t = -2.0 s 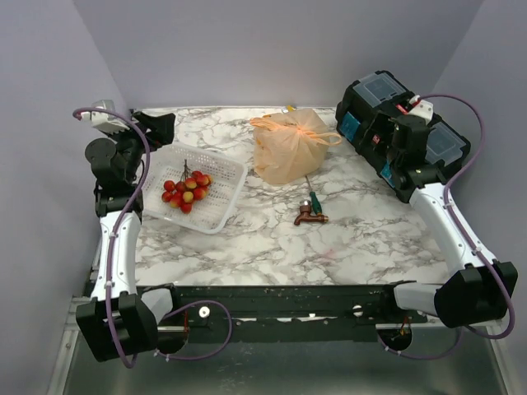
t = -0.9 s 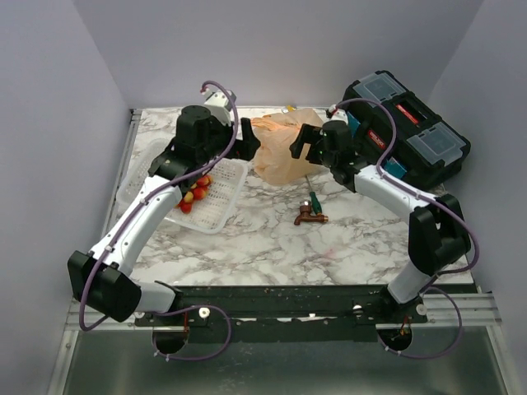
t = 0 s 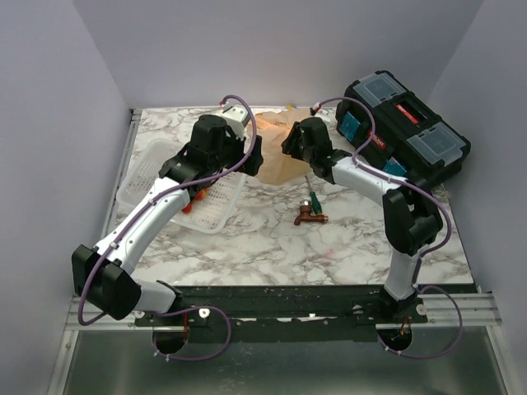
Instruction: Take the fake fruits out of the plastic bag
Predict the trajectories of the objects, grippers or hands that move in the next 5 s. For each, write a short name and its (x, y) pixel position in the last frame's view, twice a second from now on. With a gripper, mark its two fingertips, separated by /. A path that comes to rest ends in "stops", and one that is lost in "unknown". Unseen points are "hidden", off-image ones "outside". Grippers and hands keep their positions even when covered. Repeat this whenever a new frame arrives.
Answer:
translucent orange plastic bag: (290, 146) (282, 152) (278, 174) (274, 187) (276, 189) (276, 190) (276, 191) (276, 191) (275, 190) (276, 189) (279, 188)
green-handled screwdriver: (313, 196) (313, 196) hidden hidden hidden hidden (304, 211) stops
brown faucet: (310, 215) (310, 215) (310, 215) (310, 225) stops
robot's left gripper: (236, 149)/(263, 160) (239, 153)/(264, 163) (252, 163)/(272, 171) (258, 174)/(276, 179) (273, 188)/(285, 194) (275, 196)/(288, 202) (273, 198)/(280, 201) (279, 199)/(280, 199) (282, 198)/(282, 198) (281, 196)/(281, 196) (277, 192)/(277, 192)
robot's right gripper: (283, 145)/(293, 148) (285, 162)/(285, 162) (285, 194)/(285, 194) (275, 208)/(275, 208) (288, 203)/(295, 205) (295, 178)/(310, 182) (287, 177)/(305, 182) (288, 179)/(302, 184) (284, 184)/(293, 187) (294, 179)/(294, 179) (319, 164)/(319, 164)

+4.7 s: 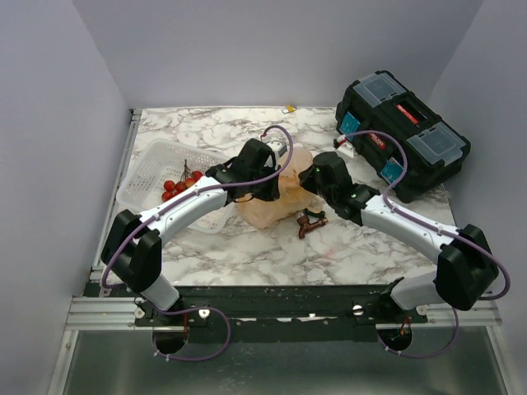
translucent orange plastic bag: (277, 188) (280, 187) (283, 186) (284, 186) (284, 186) (286, 183) (286, 184) (285, 186) (286, 187) stops
robot's left gripper: (279, 196)/(279, 196) (277, 192)/(277, 192) (280, 194)/(280, 194) (283, 196)/(283, 196) (283, 195)/(283, 195) (275, 188)/(275, 188) (271, 168)/(286, 174) (284, 182)/(295, 193) (280, 180)/(291, 191) (280, 192)/(280, 192) (272, 203)/(272, 203)
robot's right gripper: (302, 174)/(302, 174) (322, 162)/(323, 162) (313, 175)/(330, 179) (305, 178)/(318, 180) (321, 179)/(322, 179) (326, 179)/(326, 179) (320, 180)/(320, 180) (318, 181)/(318, 181) (317, 181)/(317, 181) (319, 182)/(319, 182) (326, 183)/(326, 183)

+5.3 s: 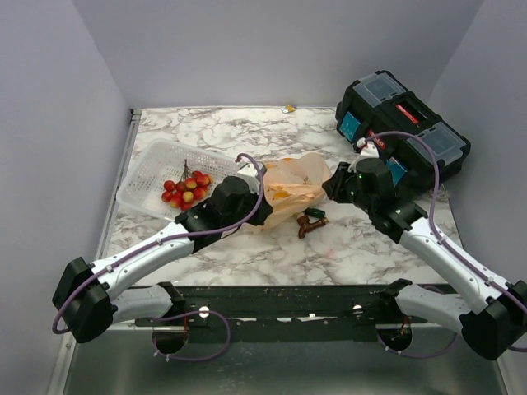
robot's left gripper: (272, 208)/(273, 208) (277, 214)/(277, 214) (276, 222)/(276, 222) (275, 223)/(275, 223) (275, 223)/(275, 223) (273, 224)/(273, 225) (276, 205)/(291, 216) (308, 205)/(321, 229) (308, 206)/(309, 207) (287, 218)/(287, 218) (282, 220)/(282, 221)
robot's right gripper: (324, 183)/(331, 184) (290, 188)/(306, 180) (281, 208)/(297, 193) (276, 211)/(289, 192) (275, 203)/(291, 185) (299, 179)/(299, 179) (305, 172)/(310, 172) (346, 171)/(359, 174) (347, 174)/(361, 178) (312, 182)/(331, 178) (282, 197)/(300, 178)

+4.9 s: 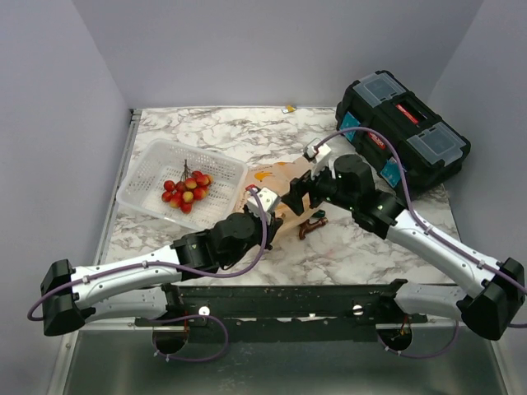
translucent orange plastic bag: (280, 196) (281, 196) (281, 197) (282, 196) (283, 195) (285, 194) (283, 196) (283, 196) (282, 199) (282, 201) (284, 185)
robot's left gripper: (282, 220)/(283, 220) (281, 218)/(281, 219) (279, 220)/(280, 221) (278, 220)/(278, 220) (271, 223)/(272, 223) (262, 231)/(262, 231) (250, 233)/(250, 233) (249, 200)/(249, 200) (251, 206)/(252, 206) (252, 208)/(252, 208) (246, 199)/(246, 199)
robot's right gripper: (282, 196)/(301, 179) (280, 213)/(297, 191) (280, 211)/(301, 188) (294, 188)/(294, 187) (312, 170)/(312, 170) (343, 176)/(343, 176) (351, 144)/(351, 144) (325, 146)/(337, 148) (301, 176)/(314, 160) (269, 202)/(277, 186) (296, 138)/(296, 138)

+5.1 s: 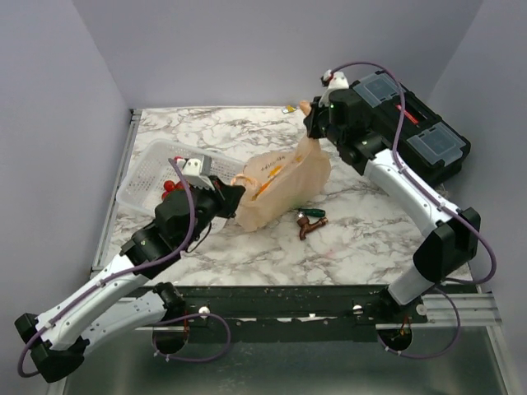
translucent orange plastic bag: (284, 181) (290, 151) (293, 145) (293, 160) (293, 176) stops
green fake fruit: hidden (302, 183) (301, 170) (300, 174) (300, 177) stops
red fake fruit: hidden (319, 179) (318, 167) (317, 171) (315, 175) stops
robot's left gripper: (243, 187)/(244, 187) (239, 118)/(240, 118) (259, 128)/(259, 128) (261, 177)/(261, 176) (262, 188)/(262, 188) (264, 192)/(264, 192) (263, 206)/(263, 206) (250, 212)/(262, 219) (251, 181)/(272, 203) (278, 181)/(290, 198) (277, 184)/(277, 185)
robot's right gripper: (305, 121)/(305, 121) (325, 72)/(325, 72) (326, 83)/(329, 84) (326, 128)/(352, 136) (332, 139)/(354, 152) (326, 166)/(343, 178) (318, 183)/(320, 185) stops

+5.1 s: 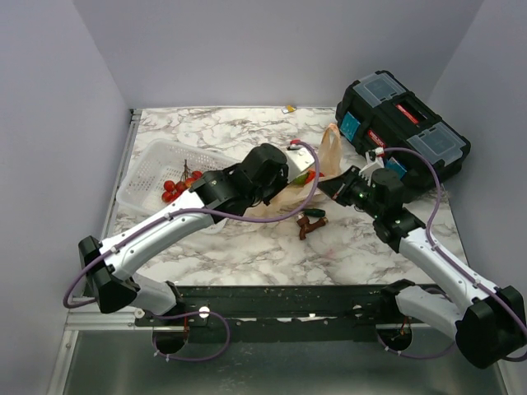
translucent orange plastic bag: (292, 178) (288, 182) (290, 183) (290, 183) (290, 184) (291, 183) (294, 182) (297, 189) (290, 196) (292, 207) (291, 209)
yellow fake fruit: hidden (264, 191) (267, 195) (268, 197) (268, 198) hidden hidden (284, 180) (281, 182) (278, 190) (278, 195)
robot's left gripper: (274, 181)/(274, 181) (241, 179)/(241, 179) (247, 204)/(258, 211) (255, 155)/(275, 184) (275, 160)/(289, 189) (280, 159)/(293, 188) (293, 153)/(298, 161) (294, 132)/(294, 132) (303, 152)/(303, 152) (305, 168)/(305, 169) (298, 170)/(306, 180)
robot's right gripper: (318, 184)/(318, 184) (322, 189)/(322, 189) (323, 189)/(323, 189) (322, 192)/(322, 192) (321, 192)/(321, 192) (321, 193)/(321, 193) (322, 194)/(322, 194) (328, 213)/(328, 214) (317, 200)/(336, 202) (318, 181)/(339, 176) (328, 190)/(329, 190)

